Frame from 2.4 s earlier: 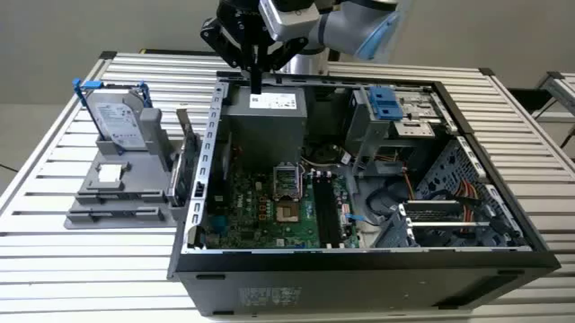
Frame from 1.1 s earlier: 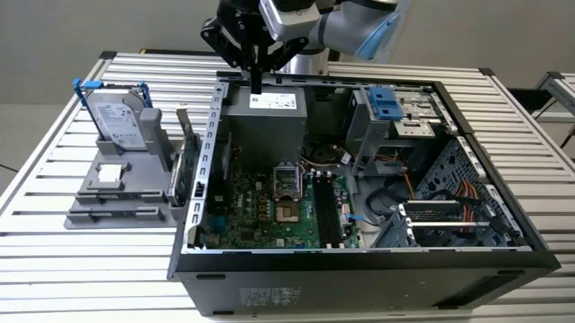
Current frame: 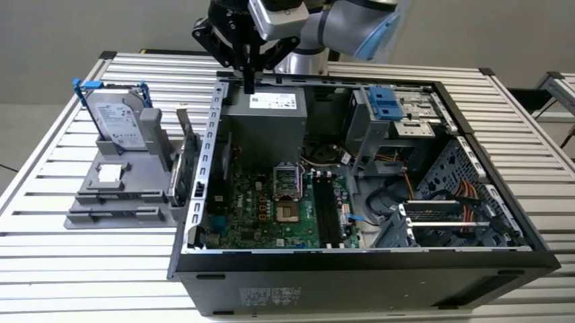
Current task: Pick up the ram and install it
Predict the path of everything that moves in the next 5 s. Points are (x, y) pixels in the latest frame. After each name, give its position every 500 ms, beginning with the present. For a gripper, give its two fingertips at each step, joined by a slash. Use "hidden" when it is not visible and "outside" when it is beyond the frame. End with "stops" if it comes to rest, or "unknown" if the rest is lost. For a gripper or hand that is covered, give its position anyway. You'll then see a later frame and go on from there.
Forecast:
gripper: (250, 89)/(250, 89) (245, 89)/(245, 89) (243, 89)/(243, 89) (241, 89)/(241, 89) (239, 89)/(239, 89) (237, 89)/(237, 89) (235, 89)/(235, 89) (233, 89)/(233, 89) (232, 89)/(232, 89) stops

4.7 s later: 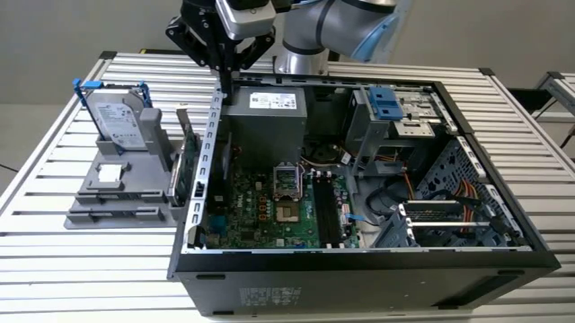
gripper: (229, 89)/(229, 89) (227, 88)/(227, 88) (225, 88)/(225, 88) (223, 88)/(223, 88) (222, 88)/(222, 88) (221, 88)/(221, 88) (220, 88)/(220, 88) stops

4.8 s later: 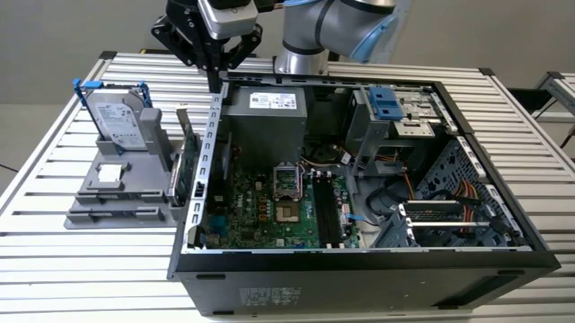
gripper: (217, 88)/(217, 88) (216, 88)/(216, 88) (215, 88)/(215, 88) (214, 88)/(214, 88) (213, 88)/(213, 88) (212, 88)/(212, 88) (210, 88)/(210, 88) (209, 88)/(209, 88) (207, 88)/(207, 88) stops

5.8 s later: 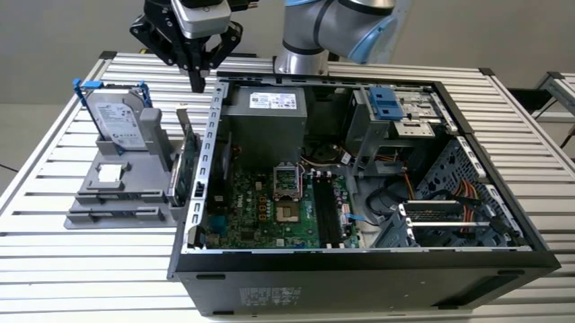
gripper: (200, 88)/(200, 88) (198, 88)/(198, 88) (196, 88)/(196, 88) (194, 87)/(194, 87) (192, 87)/(192, 87) (190, 87)/(190, 87) (189, 87)/(189, 87) (187, 87)/(187, 87) (185, 87)/(185, 87) (182, 87)/(182, 87) (178, 87)/(178, 87)

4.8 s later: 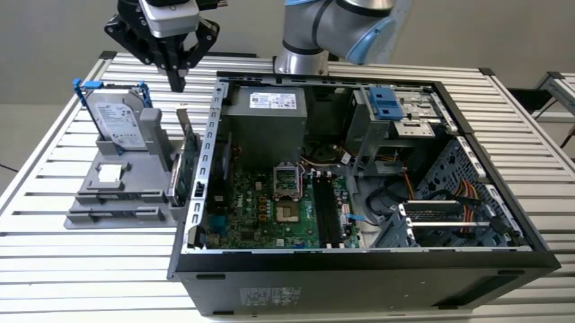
gripper: (180, 87)/(180, 87) (174, 87)/(174, 87) (170, 87)/(170, 87) (167, 87)/(167, 87) (163, 86)/(163, 86) (160, 86)/(160, 86) (156, 86)/(156, 86) (153, 86)/(153, 86) (150, 86)/(150, 86) stops

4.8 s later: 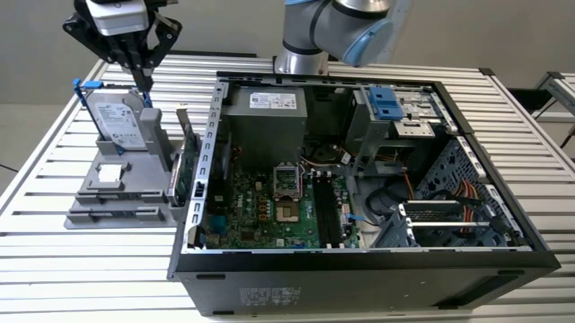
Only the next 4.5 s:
gripper: (146, 86)/(146, 86) (144, 86)/(144, 86) (139, 86)/(139, 86) (135, 86)/(135, 86) (131, 86)/(131, 86) (127, 85)/(127, 85) (123, 85)/(123, 85) (120, 85)/(120, 85) (116, 85)/(116, 85) (113, 85)/(113, 85)

